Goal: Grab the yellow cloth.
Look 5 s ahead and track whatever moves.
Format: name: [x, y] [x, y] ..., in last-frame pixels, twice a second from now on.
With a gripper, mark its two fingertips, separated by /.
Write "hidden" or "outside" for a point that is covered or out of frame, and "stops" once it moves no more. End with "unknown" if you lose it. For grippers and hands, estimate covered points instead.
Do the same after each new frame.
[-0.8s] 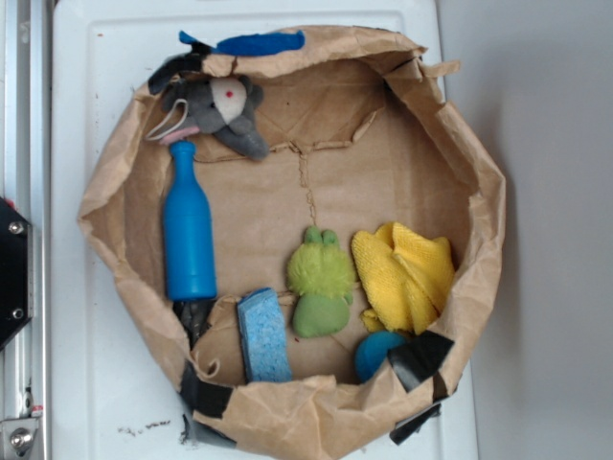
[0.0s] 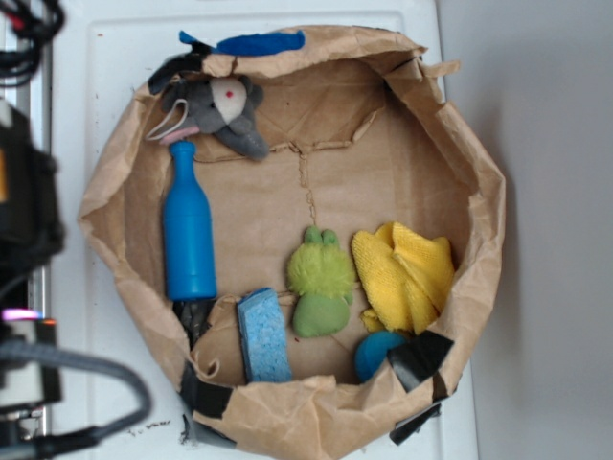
black robot gripper: outside outside [153, 270]/[212, 199] [226, 251]/[288, 193] [298, 231]/[363, 187] [364, 230]/[431, 197] [372, 260]/[437, 231] [379, 265]/[442, 236] [372, 268]/[431, 240] [343, 277]/[406, 250] [353, 273]/[417, 247]

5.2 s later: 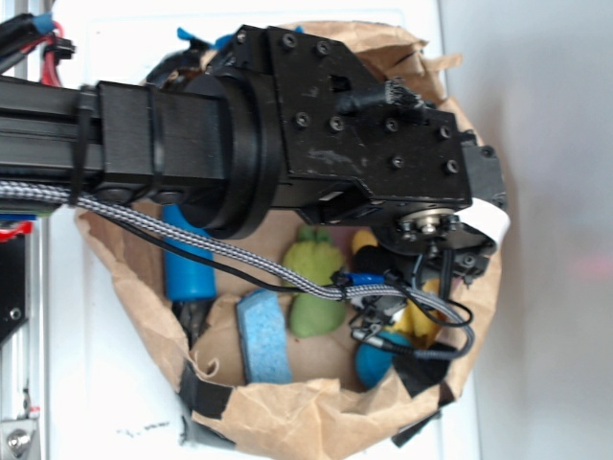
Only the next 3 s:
yellow cloth: [403, 277] [403, 278] [404, 286] [406, 290] [406, 286] [399, 274] [385, 254]
blue ball: [382, 358] [382, 358] [382, 358] [382, 358] [382, 354] [379, 352] [365, 348]
black robot gripper: [381, 264]/[443, 238] [388, 266]/[448, 240] [391, 268]/[448, 243] [394, 276]/[438, 260] [404, 274]/[423, 266] [400, 256]/[416, 249] [388, 209]/[404, 201]

